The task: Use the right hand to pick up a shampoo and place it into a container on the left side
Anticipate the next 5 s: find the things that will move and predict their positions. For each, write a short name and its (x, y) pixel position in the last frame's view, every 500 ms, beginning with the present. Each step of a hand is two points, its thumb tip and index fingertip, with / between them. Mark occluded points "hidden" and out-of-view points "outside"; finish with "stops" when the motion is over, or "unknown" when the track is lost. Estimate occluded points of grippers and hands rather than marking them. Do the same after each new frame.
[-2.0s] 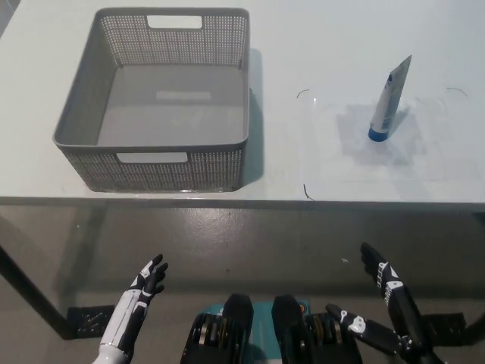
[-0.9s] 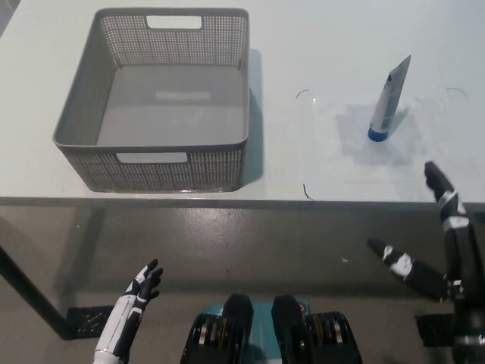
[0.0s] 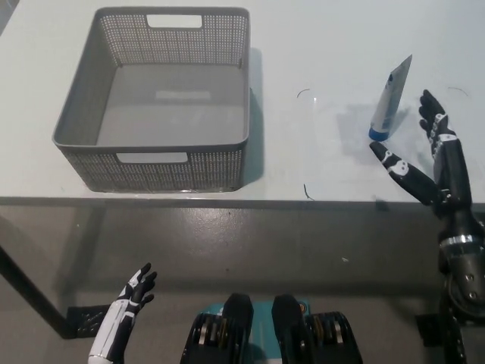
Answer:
white and blue shampoo tube: (390, 100) (390, 100) (390, 100) (390, 100) (390, 100) (390, 100) (390, 100) (390, 100) (390, 100) (403, 109) (412, 113)
left robot hand: (142, 280)/(149, 264) (133, 282)/(142, 265) (127, 286)/(136, 268) (124, 287)/(134, 268) (121, 289)/(132, 268) stops
right robot hand: (372, 144)/(426, 91) (363, 140)/(411, 97) (367, 140)/(415, 100) (366, 135)/(411, 103) (370, 131)/(415, 104) (371, 110)/(412, 90) (366, 104)/(405, 89) (361, 100)/(401, 91) (361, 96)/(400, 91) (380, 105)/(394, 98) (394, 109)/(391, 97)

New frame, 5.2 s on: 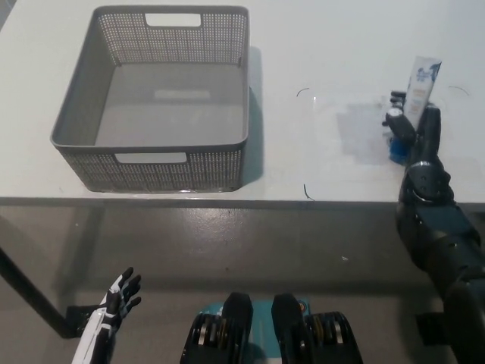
white and blue shampoo tube: (412, 111) (384, 22) (309, 9) (225, 11) (180, 36) (194, 66) (197, 94) (192, 118) (199, 118) stops
left robot hand: (117, 291)/(131, 268) (117, 293)/(130, 270) (114, 302)/(129, 279) (122, 305)/(137, 282) (134, 298)/(149, 275) (139, 286)/(153, 265) (141, 284)/(154, 263) (142, 283)/(156, 262) (145, 284)/(158, 262) (144, 287)/(157, 266) (140, 289)/(154, 269)
right robot hand: (395, 107)/(393, 93) (357, 27)/(361, 4) (287, 6)/(289, 0) (200, 10)/(197, 3) (160, 38)/(152, 25) (178, 72)/(168, 61) (171, 71)/(189, 49) (156, 55)/(202, 27) (173, 0)/(224, 0) (253, 0)/(311, 0) (308, 133)/(362, 100)

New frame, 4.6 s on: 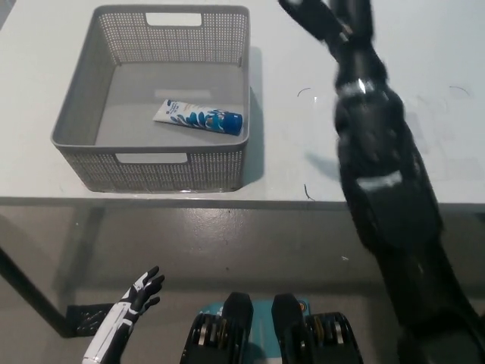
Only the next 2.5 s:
left robot hand: (143, 288)/(157, 267) (139, 290)/(154, 269) (134, 290)/(149, 270) (128, 288)/(143, 269) (125, 293)/(141, 274) (125, 303)/(140, 284)
right robot hand: (271, 0)/(330, 0) (318, 167)/(370, 126) (342, 278)/(385, 218) (336, 294)/(371, 245) (340, 297)/(371, 253) (341, 304)/(373, 262)

